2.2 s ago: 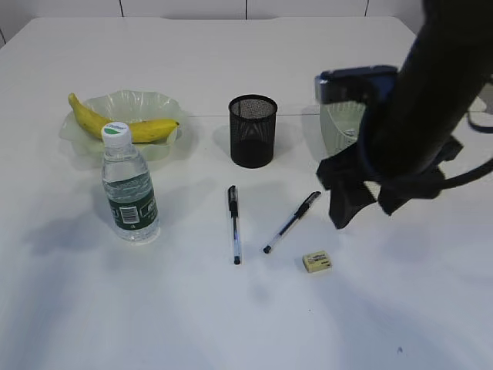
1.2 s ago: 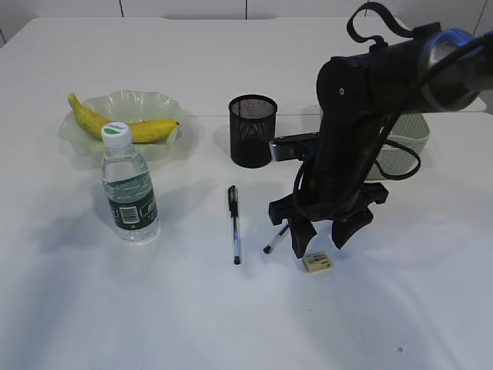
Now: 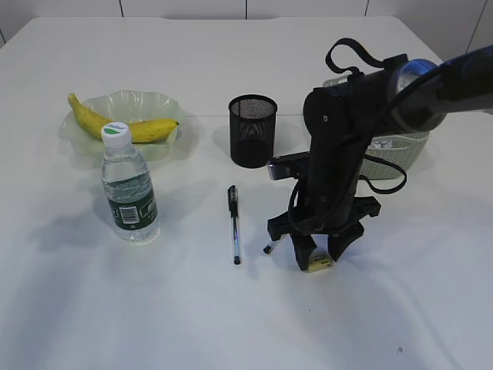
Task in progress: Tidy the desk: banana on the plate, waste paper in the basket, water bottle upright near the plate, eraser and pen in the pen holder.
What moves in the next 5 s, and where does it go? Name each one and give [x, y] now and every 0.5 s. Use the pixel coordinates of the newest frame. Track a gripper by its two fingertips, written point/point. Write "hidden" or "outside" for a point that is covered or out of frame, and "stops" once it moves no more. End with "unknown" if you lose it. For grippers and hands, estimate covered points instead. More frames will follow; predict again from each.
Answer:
small yellow eraser: [319, 262] [319, 260] [304, 197] [281, 125] hidden hidden hidden [251, 152] stops
robot's right gripper: [301, 266]/[329, 258] [306, 265]/[323, 260] [292, 203]/[308, 198] [269, 119]/[285, 115] [257, 95]/[272, 92] [248, 100]/[263, 97] [242, 103]/[262, 99] [247, 109]/[269, 105] [286, 87]/[314, 85] [282, 118]/[310, 125] [272, 162]/[298, 171]

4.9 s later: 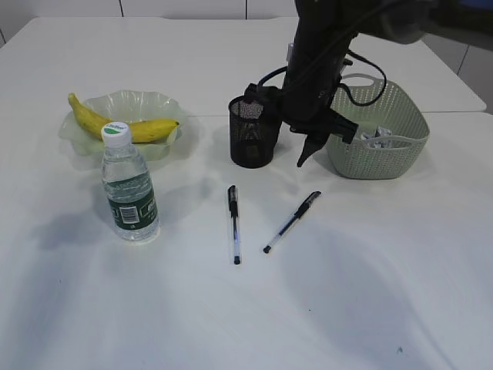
clear pen with black cap: [292, 222] [292, 222] [292, 222] [292, 222] [292, 222] [294, 223] [297, 213] [297, 167] [291, 106] [267, 72] [260, 71]
robot's right gripper: [273, 150]/[298, 160] [276, 178]/[301, 186] [290, 206]/[316, 213] [292, 203]/[317, 212] [292, 214]/[316, 222] [291, 211]/[310, 218] [306, 213]/[309, 214] [296, 148]/[299, 148] [290, 90]/[294, 90] [263, 36]/[266, 36] [256, 50]/[259, 50]

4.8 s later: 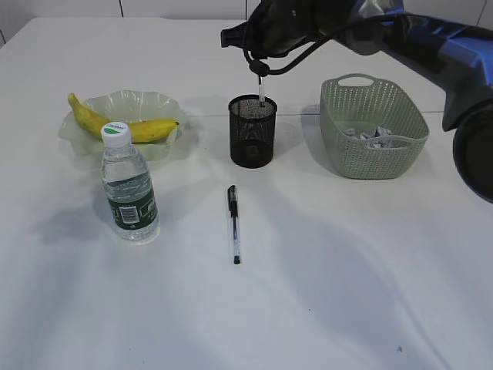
clear pen with black cap: [260, 71] [259, 71] [267, 55] [280, 30] [294, 13] [297, 4] [257, 23] [248, 46] [251, 56] [249, 77] [247, 97]
robot's right gripper: [257, 50]/[260, 50] [254, 46]/[257, 45] [250, 53]/[253, 53] outside outside outside outside [249, 29]/[252, 28] [245, 51]/[248, 50] [245, 68]/[248, 67] [243, 85]/[247, 84]

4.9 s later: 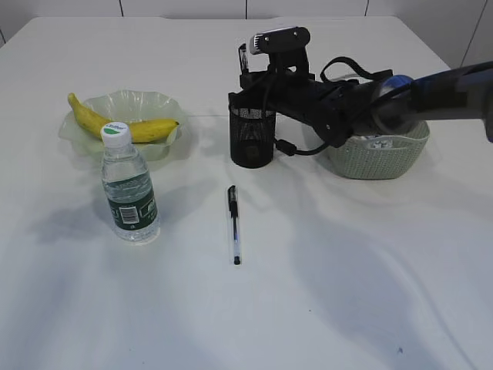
clear pen with black cap: [248, 91] [246, 117] [245, 120] [245, 120] [245, 120] [245, 120] hidden hidden hidden hidden hidden
robot's right gripper: [244, 82]/[247, 81] [238, 87]/[252, 83] [259, 47]/[275, 43] [304, 49]/[325, 50] [265, 114]/[287, 118] [227, 175]/[247, 177] [215, 198]/[234, 198] [220, 219]/[239, 219] [222, 215]/[241, 215] [226, 212]/[245, 213] [228, 218]/[247, 218]

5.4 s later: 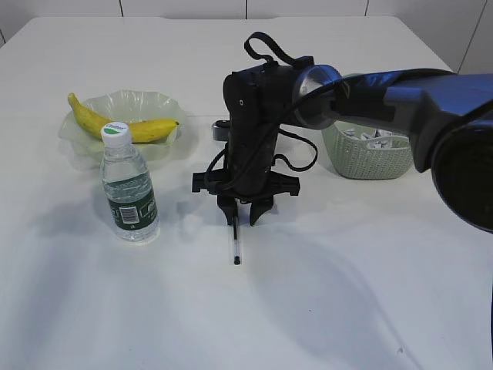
clear pen with black cap: [234, 224] [240, 225] [246, 219] [254, 208] [251, 178] [306, 209] [301, 141] [287, 58] [265, 44] [256, 49] [258, 55]
robot's right gripper: [230, 220]/[249, 220] [234, 224]/[248, 224] [242, 210]/[246, 209] [250, 204]/[253, 203] [248, 177]/[251, 176] [295, 204]/[298, 203] [306, 115]/[309, 114] [290, 44]/[293, 43] [263, 47]/[265, 47] [259, 55]/[262, 54] [260, 59]/[262, 58]

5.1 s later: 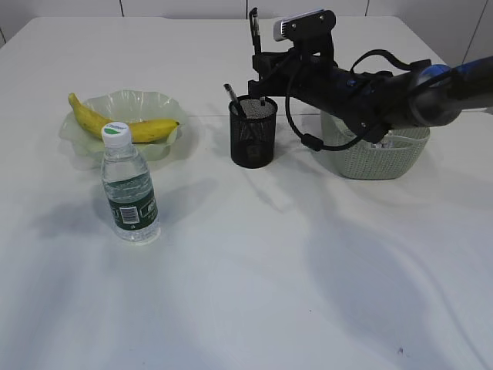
clear pen with black cap: [258, 56] [257, 74] [255, 89] [250, 106] [244, 123] stops
robot's right gripper: [258, 63]/[261, 63] [257, 78]/[260, 77] [255, 92]/[257, 91] [249, 93]/[261, 88] [250, 92]/[262, 88] [290, 74]/[303, 71] [343, 81]/[359, 75] [367, 135]/[383, 129] [468, 137]/[488, 135] outside outside

